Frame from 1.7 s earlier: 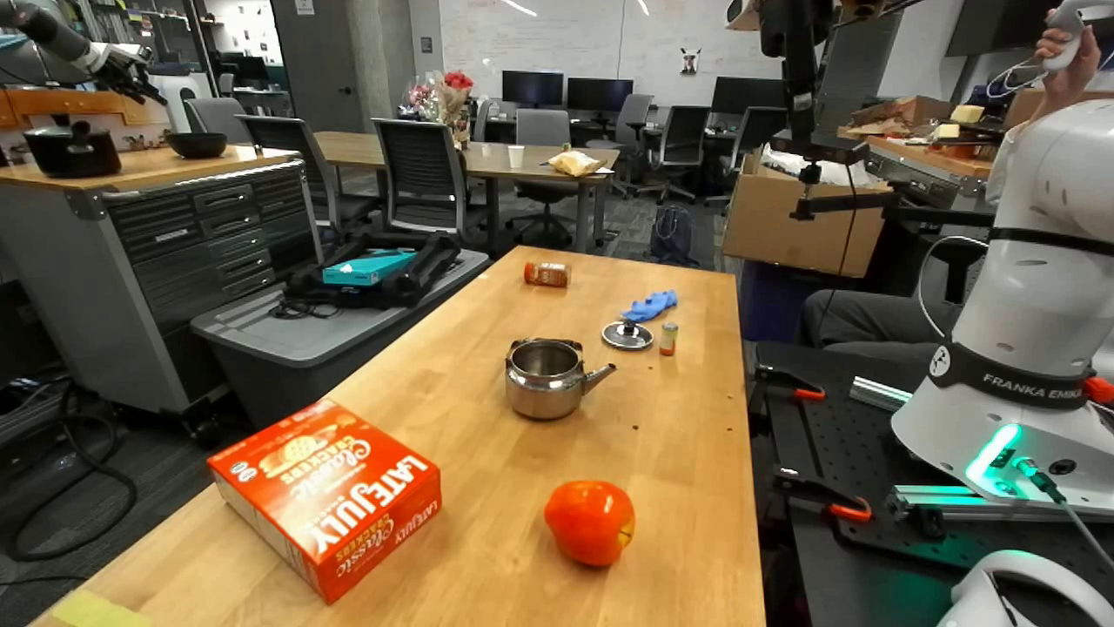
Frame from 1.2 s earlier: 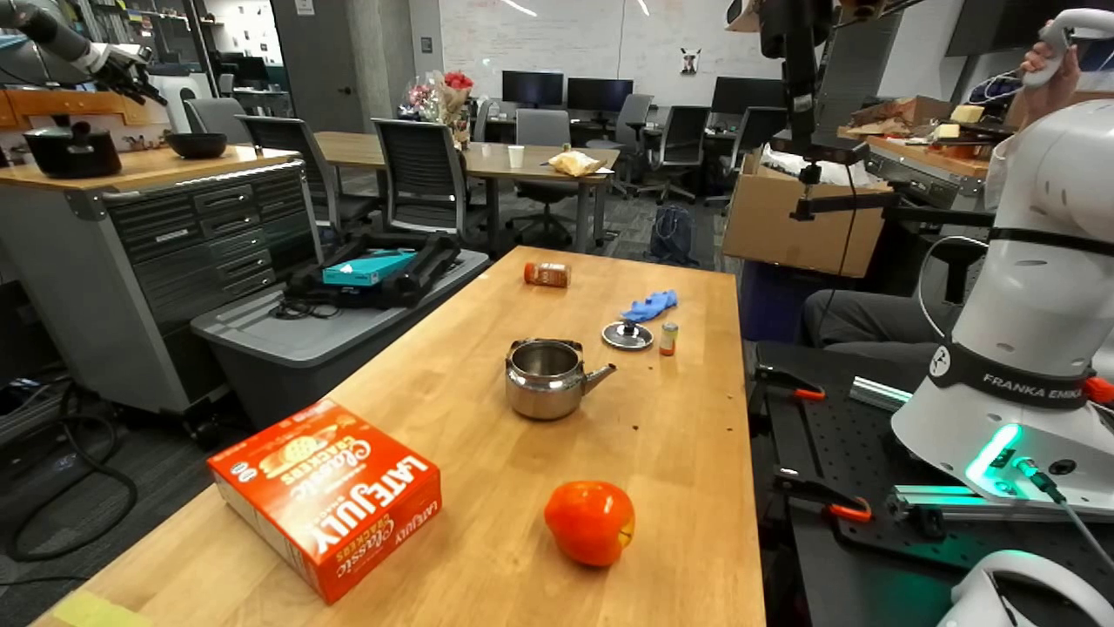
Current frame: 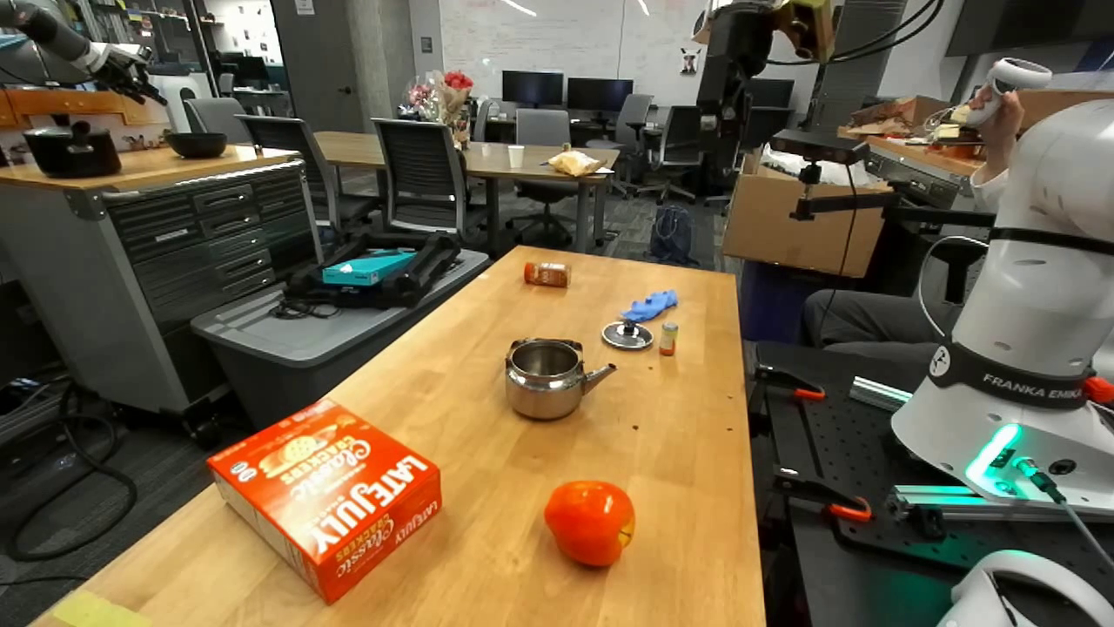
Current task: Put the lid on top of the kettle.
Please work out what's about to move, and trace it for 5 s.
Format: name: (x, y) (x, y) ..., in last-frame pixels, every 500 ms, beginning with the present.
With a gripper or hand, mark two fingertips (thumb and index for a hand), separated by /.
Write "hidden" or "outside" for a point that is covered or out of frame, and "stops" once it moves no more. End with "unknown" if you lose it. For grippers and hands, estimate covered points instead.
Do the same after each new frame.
operator's hand: (1008, 92)/(977, 94) (993, 117)/(963, 108) (978, 139)/(950, 123) (967, 154)/(939, 139) (959, 168)/(931, 155) (951, 182)/(923, 171) (945, 196)/(918, 185) (950, 207)/(921, 196) (956, 213)/(929, 201) (959, 216)/(931, 205) (957, 225)/(930, 212)
gripper: (724, 168)/(707, 154) (692, 184)/(667, 175) (675, 208)/(645, 204) (670, 230)/(639, 230) (664, 243)/(630, 246) (660, 256)/(625, 261) (655, 267)/(620, 274) (652, 282)/(619, 291) (651, 290)/(618, 299) (647, 294)/(615, 302) (651, 301)/(620, 311)

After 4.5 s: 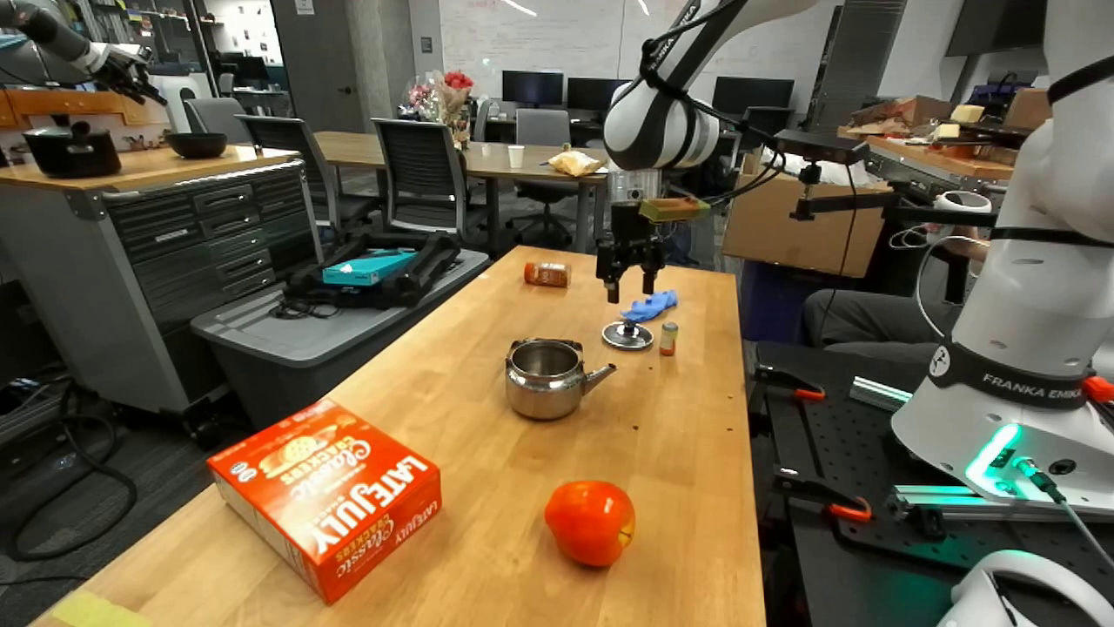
round metal lid with black knob: (627, 334) (627, 334) (627, 334) (627, 334) (627, 334) (627, 334) (630, 334) (635, 333) (635, 324) (631, 306) (629, 285)
operator's hand: (959, 216)/(931, 206) (957, 225)/(929, 213) (954, 232)/(926, 219) (949, 236)/(921, 225) (942, 240)/(916, 232) (945, 239)/(918, 230) (951, 230)/(925, 221) (958, 209)/(932, 203) (965, 189)/(939, 185) (973, 167)/(947, 159) (979, 149)/(952, 138)
gripper: (647, 294)/(616, 303) (651, 301)/(620, 311) (653, 311)/(623, 322) (651, 312)/(620, 323) (648, 312)/(617, 322) (644, 322)/(621, 330) (637, 328)/(628, 331) (642, 327)/(633, 330) (645, 317)/(635, 320) (641, 300)/(631, 301) (639, 278)/(630, 279)

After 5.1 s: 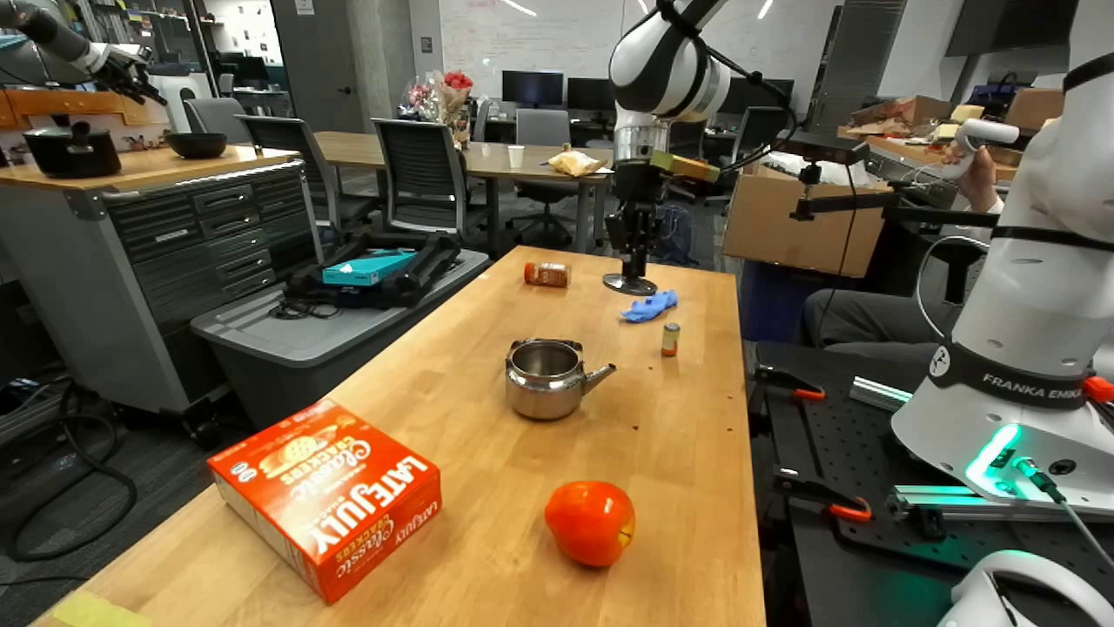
round metal lid with black knob: (628, 282) (628, 277) (619, 277) (607, 277) (594, 278) (582, 283) (567, 293) (557, 307) (550, 320) (545, 329) (541, 338)
operator's hand: (980, 146)/(952, 136) (972, 141)/(941, 128) (963, 135)/(933, 123) (952, 132)/(924, 120) (938, 134)/(909, 123) (919, 141)/(889, 135) (898, 155)/(869, 153) (891, 161)/(861, 163) (887, 167)/(857, 172) (880, 179)/(852, 186) (877, 190)/(849, 196)
gripper: (640, 276)/(630, 277) (639, 270)/(630, 271) (630, 269)/(621, 270) (619, 268)/(610, 269) (605, 270)/(596, 271) (593, 273)/(584, 275) (579, 284)/(568, 286) (568, 301)/(555, 303) (563, 310)/(550, 312) (560, 319)/(546, 321) (551, 330)/(537, 333)

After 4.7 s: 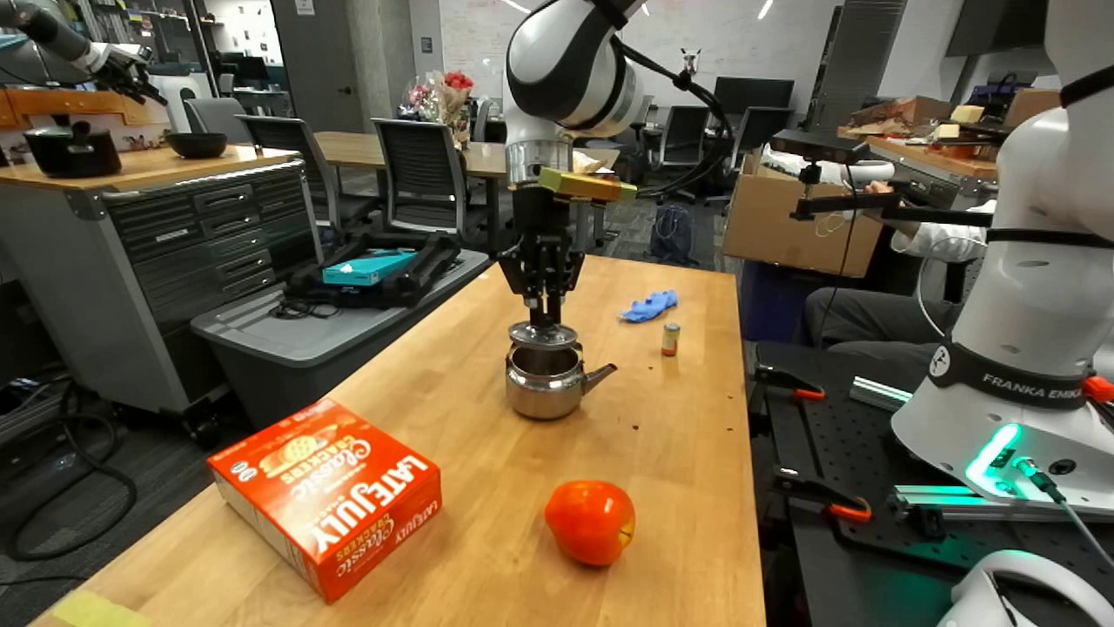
operator's hand: (877, 185)/(849, 192) (876, 195)/(848, 200) (881, 196)/(852, 200) (894, 182)/(863, 186) (901, 179)/(869, 181) (902, 184)/(871, 184) (903, 188)/(872, 187) (899, 191)/(868, 189) (888, 209)/(860, 204) (894, 201)/(863, 198) (900, 191)/(867, 188)

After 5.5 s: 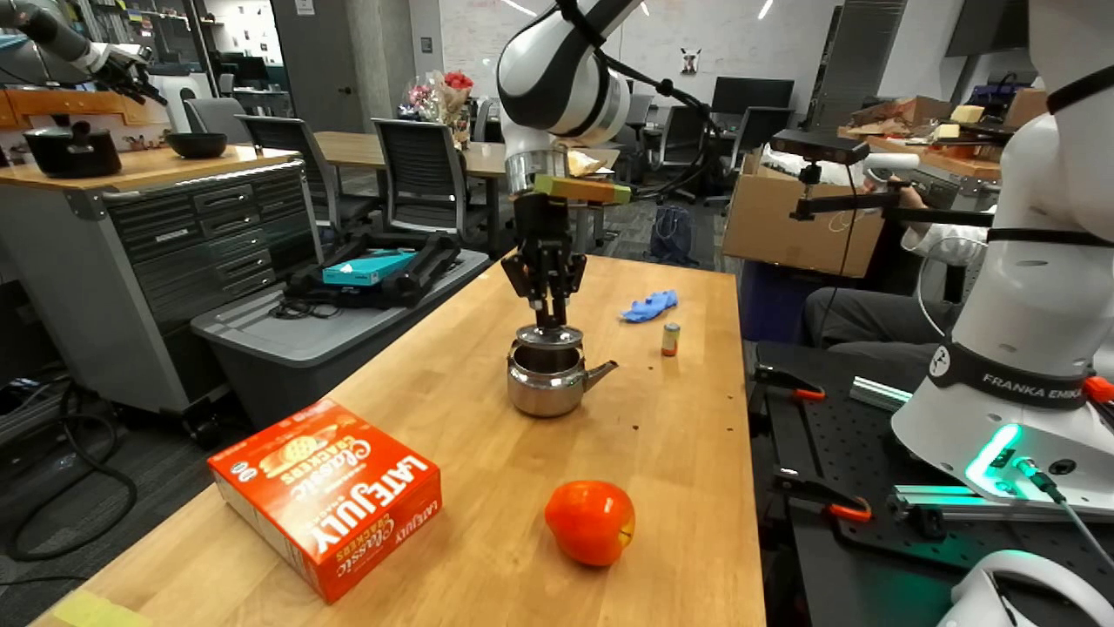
stainless steel kettle: (550, 376) (550, 376) (550, 376) (550, 376) (552, 376) (552, 376) (551, 375) (551, 369) (547, 363) (542, 356) (541, 354)
operator's hand: (903, 185)/(870, 181) (902, 191)/(869, 186) (894, 199)/(862, 194) (885, 207)/(855, 201) (881, 212)/(855, 209) (882, 212)/(855, 209) (886, 217)/(859, 212) (890, 219)/(862, 213) (892, 218)/(864, 211) (893, 217)/(865, 210) (896, 208)/(867, 202)

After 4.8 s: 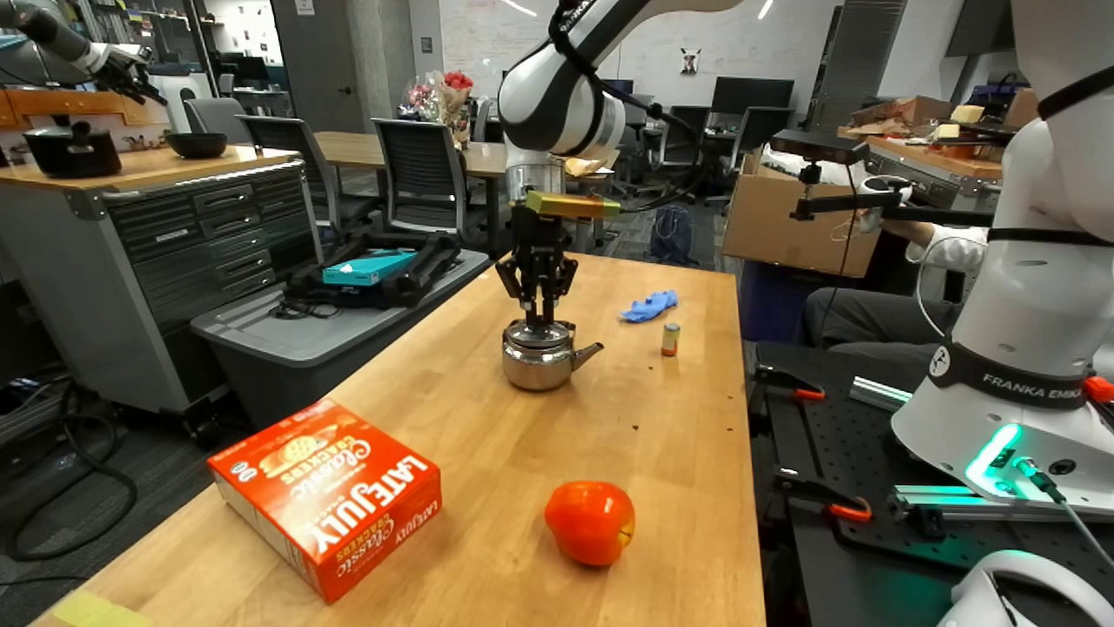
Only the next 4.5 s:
operator's hand: (893, 216)/(865, 209) (901, 196)/(870, 191) (903, 194)/(870, 188) (900, 202)/(869, 196) (897, 211)/(867, 204) (911, 185)/(883, 173) (929, 153)/(902, 136) (947, 123)/(921, 100) (977, 110)/(950, 78) (968, 100)/(937, 85)
gripper: (549, 324)/(535, 326) (547, 323)/(533, 325) (543, 324)/(529, 326) (545, 323)/(531, 326) (546, 321)/(533, 324) (557, 320)/(528, 326) (567, 307)/(523, 316) (576, 268)/(537, 273) (599, 237)/(577, 245) (627, 216)/(626, 231)

